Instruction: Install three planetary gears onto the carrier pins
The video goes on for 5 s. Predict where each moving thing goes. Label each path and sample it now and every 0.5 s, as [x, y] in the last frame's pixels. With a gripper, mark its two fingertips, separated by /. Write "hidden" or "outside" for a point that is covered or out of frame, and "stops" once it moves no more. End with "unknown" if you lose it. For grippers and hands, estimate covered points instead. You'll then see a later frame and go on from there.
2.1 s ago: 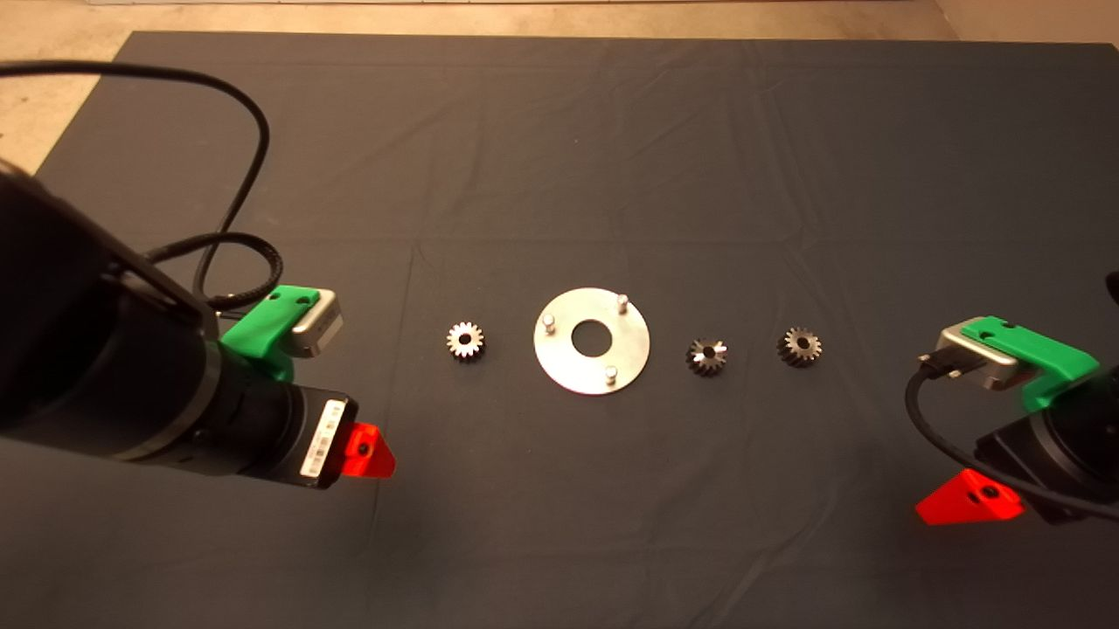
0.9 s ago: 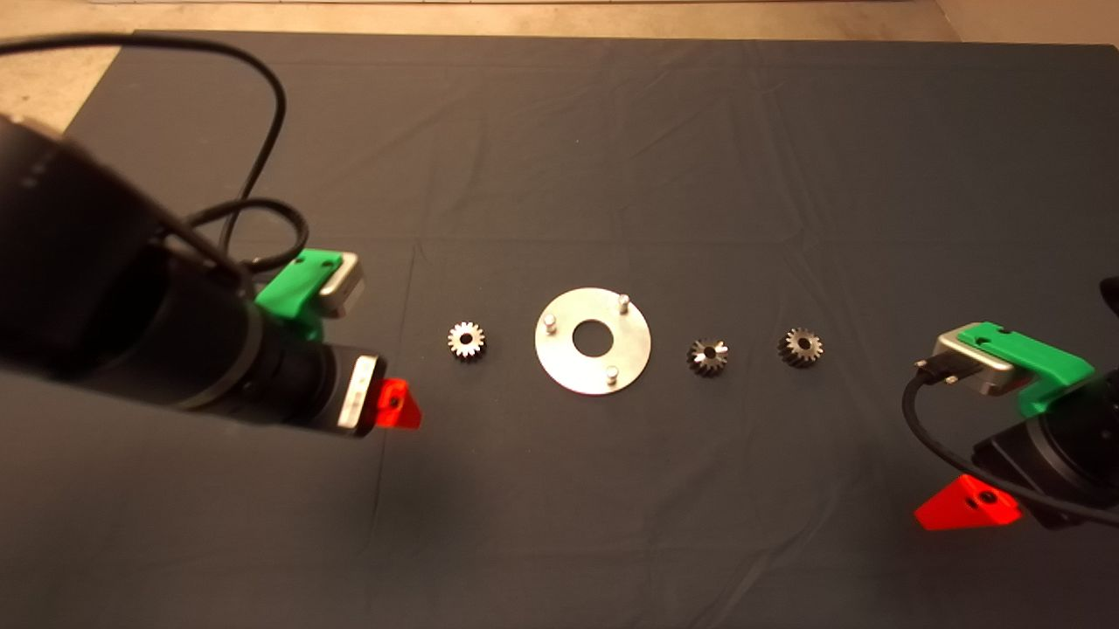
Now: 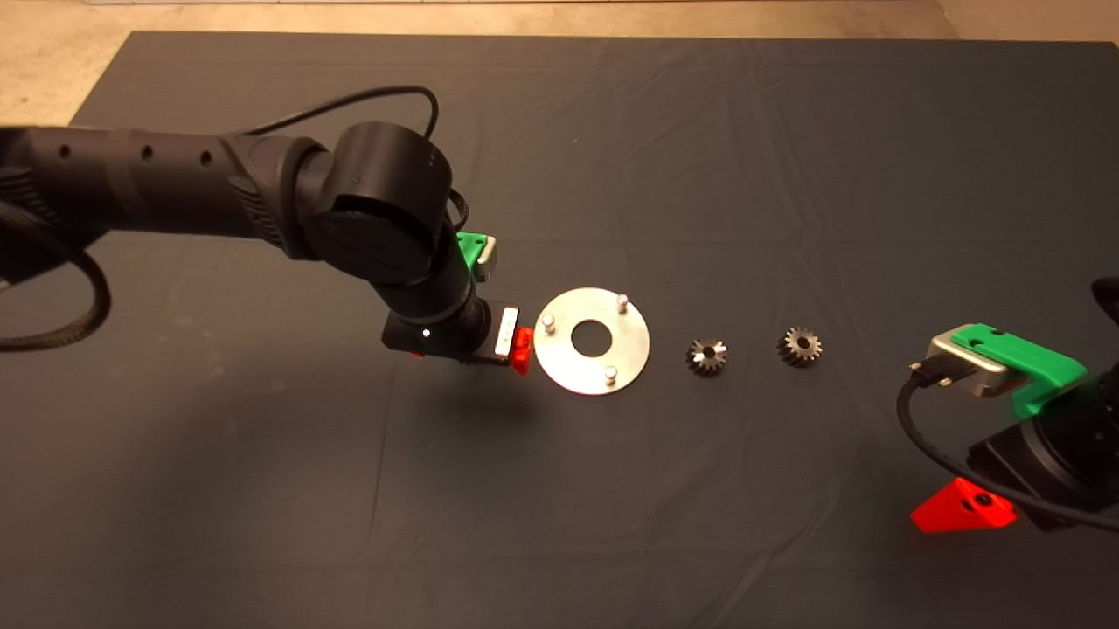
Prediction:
robot's left gripper: [430, 359]/[515, 367] [434, 354]/[513, 367] [426, 342]/[502, 356] [422, 345]/[497, 359] [426, 336]/[499, 347] [431, 339]/[497, 351] [434, 340]/[493, 350] [443, 338]/[494, 348] [453, 338]/[499, 347] stops

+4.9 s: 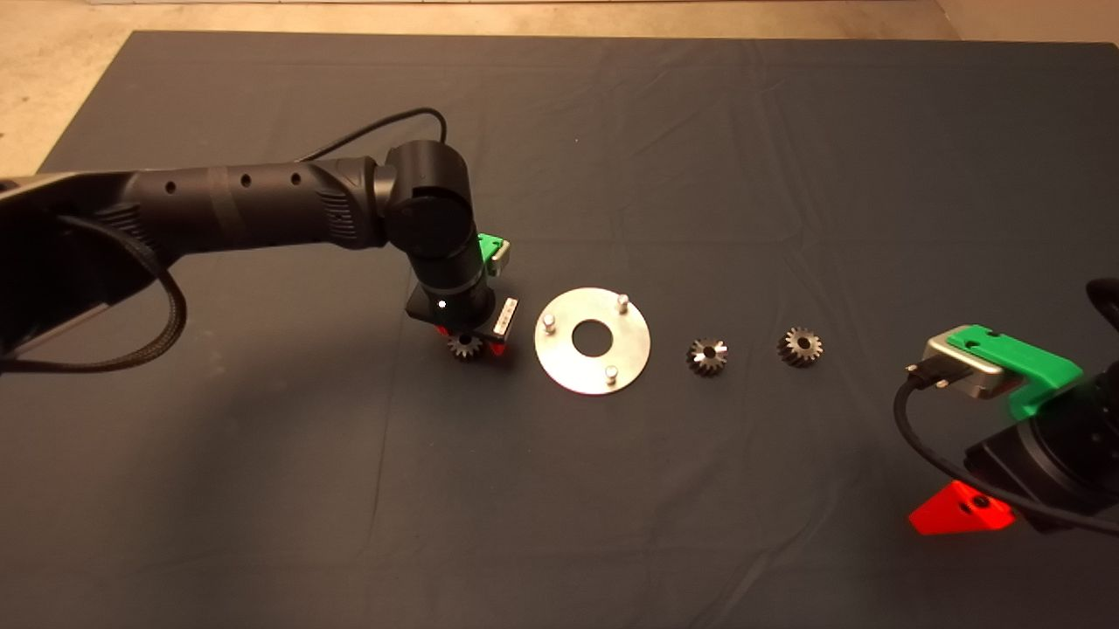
small metal gear: [465, 341] [465, 341] [464, 341] [463, 341] [463, 342] [462, 342] [472, 321] [485, 290] [509, 291] [534, 295] [553, 301]
robot's left gripper: [457, 338]/[496, 348] [457, 340]/[495, 351] [448, 341]/[485, 354] [451, 343]/[481, 353] [454, 346]/[479, 354] [455, 347]/[479, 353] [461, 318]/[487, 322] [476, 294]/[504, 294] [525, 297]/[552, 297] [539, 300]/[567, 300] [542, 308]/[570, 308]

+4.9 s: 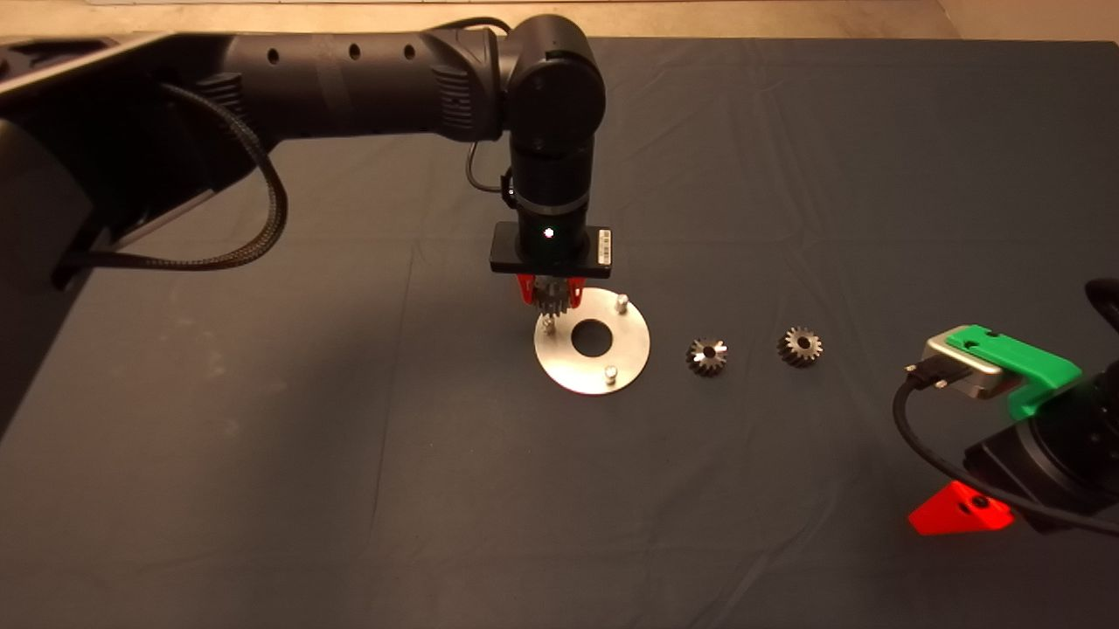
small metal gear: [553, 297] [553, 311] [552, 317] [551, 317] [549, 318] [549, 319] [549, 320] [546, 322] [540, 324] stops
robot's left gripper: [541, 305]/[569, 305] [542, 313]/[570, 313] [542, 327]/[569, 328] [541, 326]/[568, 328] [539, 320]/[565, 322] [536, 321]/[562, 323] [536, 320]/[562, 322] [536, 323]/[562, 325] [528, 327]/[554, 329] [522, 327]/[553, 330] [523, 303]/[562, 308]

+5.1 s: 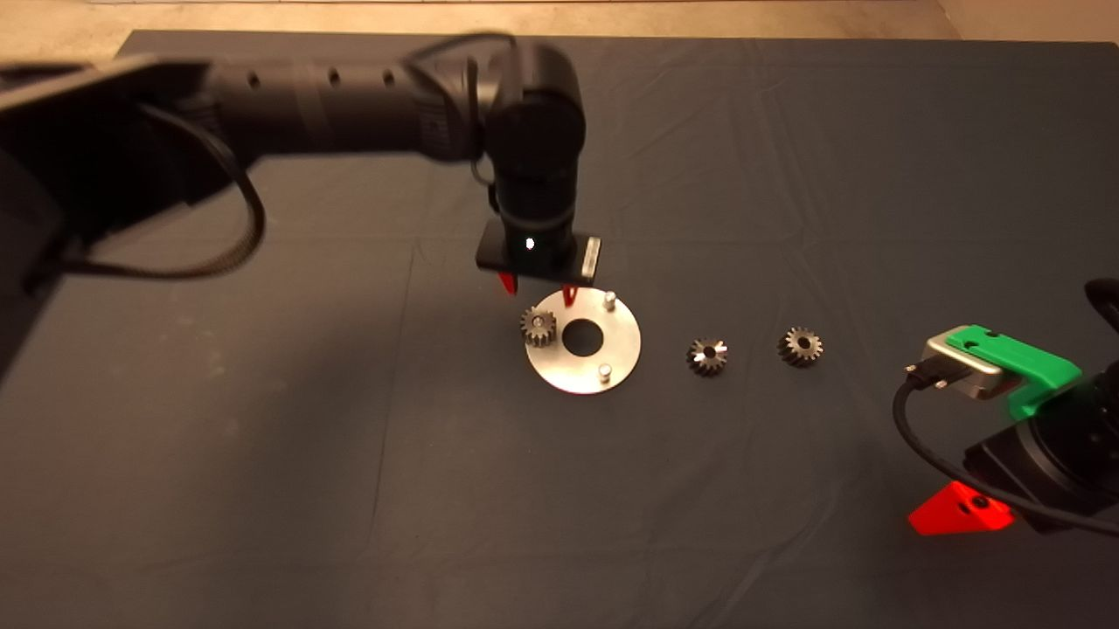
robot's left gripper: [520, 283]/[563, 289] [442, 356]/[502, 366] [229, 511]/[320, 507] [209, 543]/[304, 537] [205, 548]/[302, 542] stops
robot's right gripper: [924, 523]/[1010, 478] [897, 522]/[976, 468] [799, 394]/[856, 344] [741, 349]/[769, 296] [739, 358]/[750, 298] [741, 388]/[741, 317] [740, 409]/[740, 338] [734, 397]/[740, 330] [714, 396]/[723, 332] [705, 383]/[718, 320] [705, 386]/[716, 323]

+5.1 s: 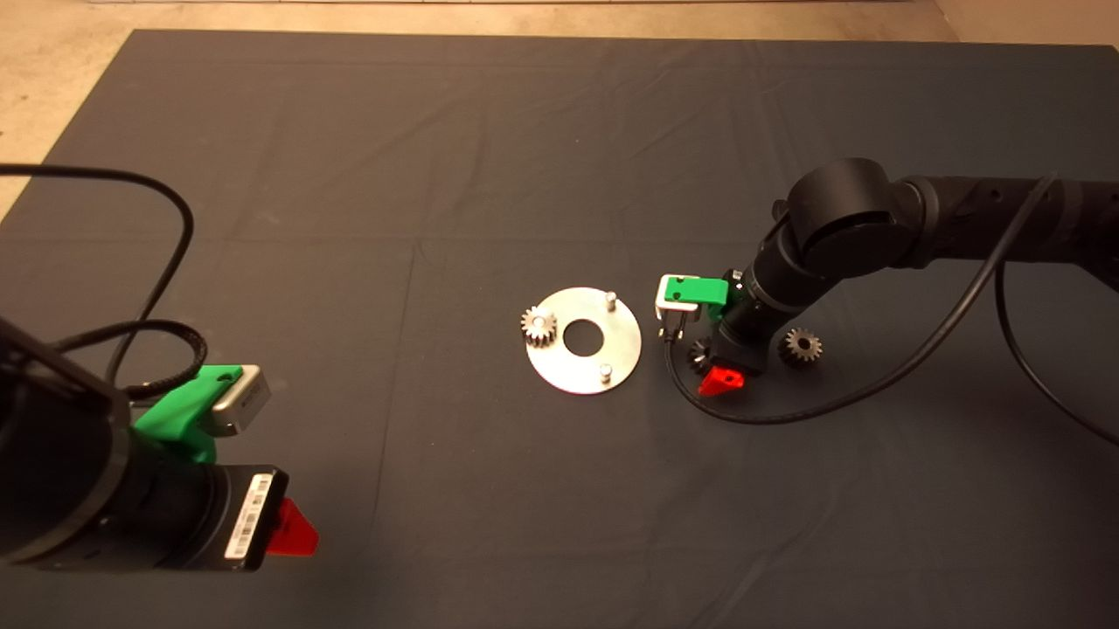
robot's right gripper: [705, 385]/[716, 324] [707, 388]/[717, 332] [708, 388]/[717, 336] [707, 385]/[716, 340] [707, 385]/[714, 346] [706, 382]/[714, 345] [705, 377]/[712, 345] [705, 374]/[711, 347] [705, 375]/[711, 349] [700, 386]/[707, 360] [706, 367]/[718, 342]

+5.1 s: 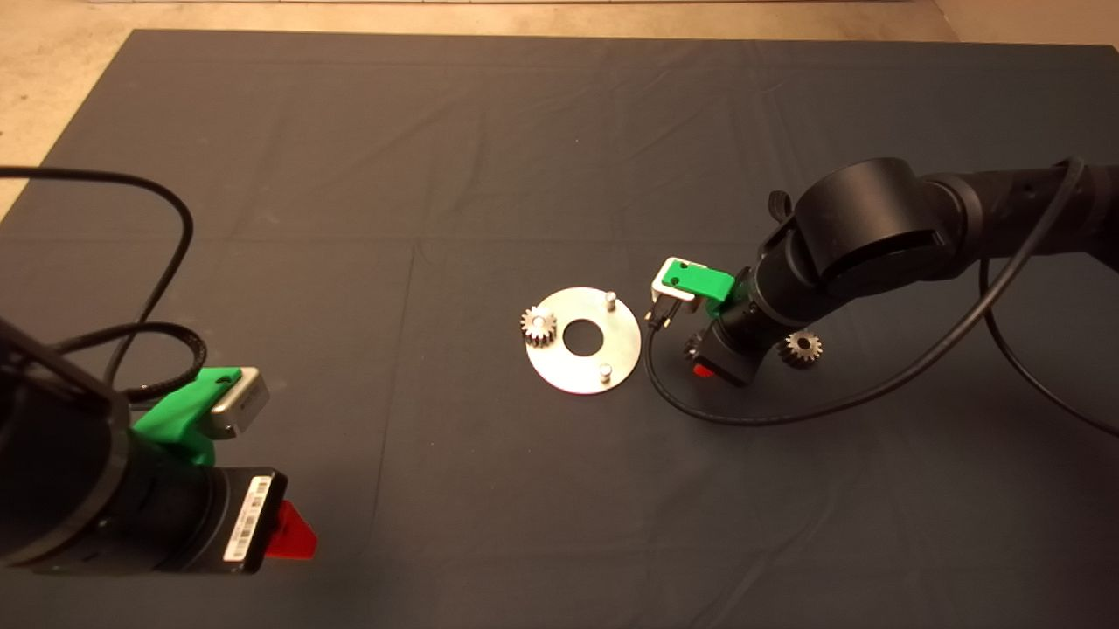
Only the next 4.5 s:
small metal gear: [703, 349] hidden hidden hidden [627, 279] [631, 277] [629, 279] [621, 283] stops
robot's right gripper: [701, 366]/[714, 341] [655, 365]/[672, 342] [614, 335]/[634, 316] [607, 310]/[628, 293] [614, 285]/[636, 270] [621, 283]/[644, 269] [621, 292]/[644, 278] [608, 285]/[632, 273] [601, 288]/[624, 276] [600, 290]/[624, 278]

